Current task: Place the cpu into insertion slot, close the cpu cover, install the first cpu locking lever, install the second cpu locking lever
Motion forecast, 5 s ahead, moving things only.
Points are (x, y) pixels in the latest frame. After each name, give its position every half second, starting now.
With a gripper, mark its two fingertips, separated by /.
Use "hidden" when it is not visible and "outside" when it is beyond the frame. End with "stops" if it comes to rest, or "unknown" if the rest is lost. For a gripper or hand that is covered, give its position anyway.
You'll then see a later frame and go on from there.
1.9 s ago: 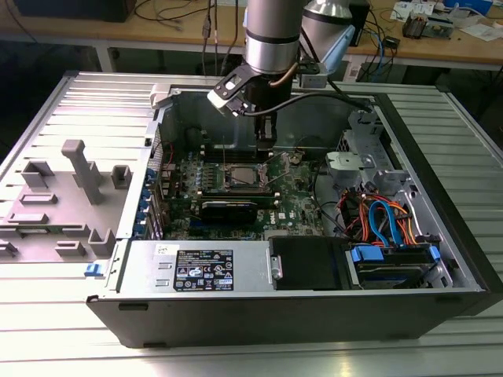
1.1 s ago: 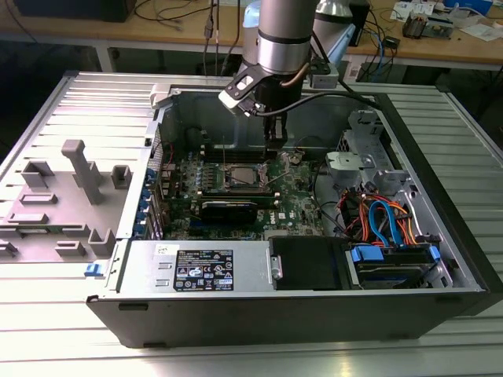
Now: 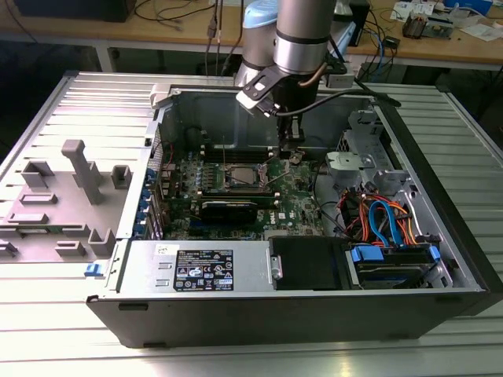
gripper: (282, 158)/(282, 158) (286, 158)/(286, 158) (292, 157)/(292, 157) (296, 158)/(296, 158) (298, 159)/(298, 159) (297, 161)/(297, 161) (299, 162)/(299, 162) (298, 164)/(298, 164) (295, 164)/(295, 164) stops

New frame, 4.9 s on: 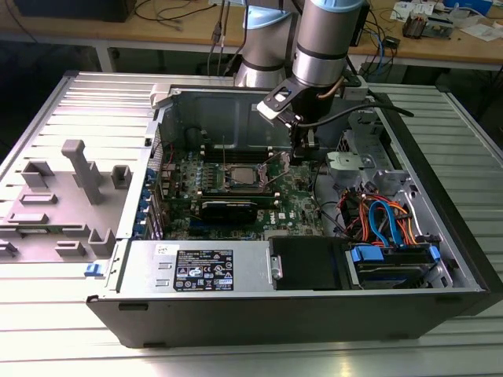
metal cpu socket cover: (276, 167) (276, 167) (276, 167) (275, 167) (275, 167) (274, 166) (273, 166) (272, 165) (269, 164) (267, 163) (264, 163)
gripper: (294, 163)/(294, 163) (294, 163)/(294, 163) (294, 163)/(294, 163) (292, 163)/(292, 163) (292, 163)/(292, 163) (291, 163)/(291, 163) (290, 162)/(290, 162) (286, 161)/(286, 161) (283, 161)/(283, 161) (278, 161)/(278, 160) (273, 161)/(273, 160)

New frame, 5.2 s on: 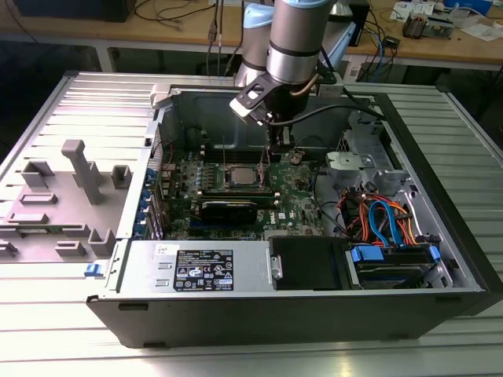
metal cpu socket cover: (264, 163) (264, 163) (263, 163) (260, 165) (255, 168) (250, 171) (245, 174) stops
gripper: (273, 161)/(273, 160) (273, 161)/(273, 160) (273, 161)/(273, 160) (271, 161)/(271, 160) (270, 161)/(270, 160) (269, 161)/(269, 160) (262, 162)/(262, 161) (253, 163)/(253, 163) (251, 163)/(251, 163) (247, 164)/(247, 164) (240, 166)/(240, 166)

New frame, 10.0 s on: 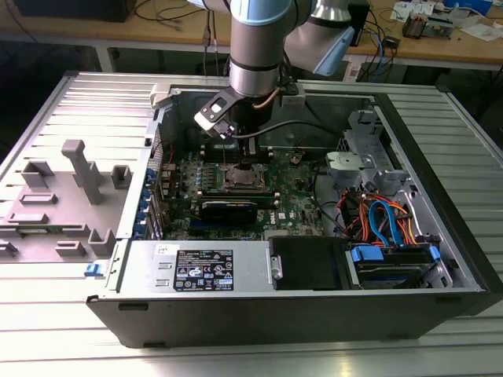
gripper: (245, 169)/(244, 168) (245, 169)/(244, 168) (245, 169)/(244, 168) (245, 167)/(245, 166) (245, 163)/(245, 163) (245, 159)/(245, 158) stops

